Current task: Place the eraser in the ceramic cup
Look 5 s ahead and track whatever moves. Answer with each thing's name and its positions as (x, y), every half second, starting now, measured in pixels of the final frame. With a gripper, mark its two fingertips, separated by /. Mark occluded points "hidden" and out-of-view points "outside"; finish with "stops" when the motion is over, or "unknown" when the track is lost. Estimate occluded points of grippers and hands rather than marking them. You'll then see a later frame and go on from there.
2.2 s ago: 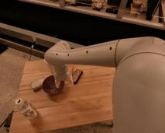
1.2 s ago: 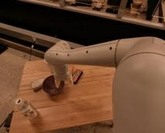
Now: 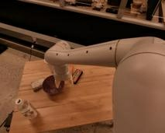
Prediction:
black eraser with orange label: (76, 77) (76, 77) (76, 77) (76, 77) (76, 77) (76, 77) (76, 77) (76, 77) (76, 77) (75, 76) (71, 70)
robot's right gripper: (58, 88)/(74, 86) (63, 83)/(78, 83) (70, 77)/(84, 78) (72, 75)/(85, 76) (68, 76)/(81, 75) (70, 74)/(83, 74) (72, 73)/(84, 75) (73, 74)/(85, 76) (72, 75)/(85, 76) (76, 76)/(80, 76) (76, 73)/(79, 73)

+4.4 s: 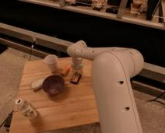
black eraser with orange label: (76, 77) (72, 72) (68, 66) hidden hidden hidden hidden hidden hidden hidden hidden
robot's right gripper: (75, 76)/(81, 76) (77, 74)/(80, 75) (70, 64)/(73, 63) (56, 59)/(60, 58) (44, 59)/(48, 57) (38, 62)/(41, 60) (41, 57)/(44, 55) (45, 52)/(48, 50) stops

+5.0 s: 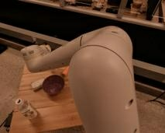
robot's right gripper: (44, 52)/(48, 50) (44, 52)/(48, 50) (45, 52)/(48, 50) (44, 51)/(47, 49) (44, 50)/(47, 48) (44, 50)/(47, 48) (46, 53)/(49, 50) (49, 51)/(52, 49) (46, 46)/(48, 44) (47, 48)/(50, 46) (45, 50)/(48, 48)

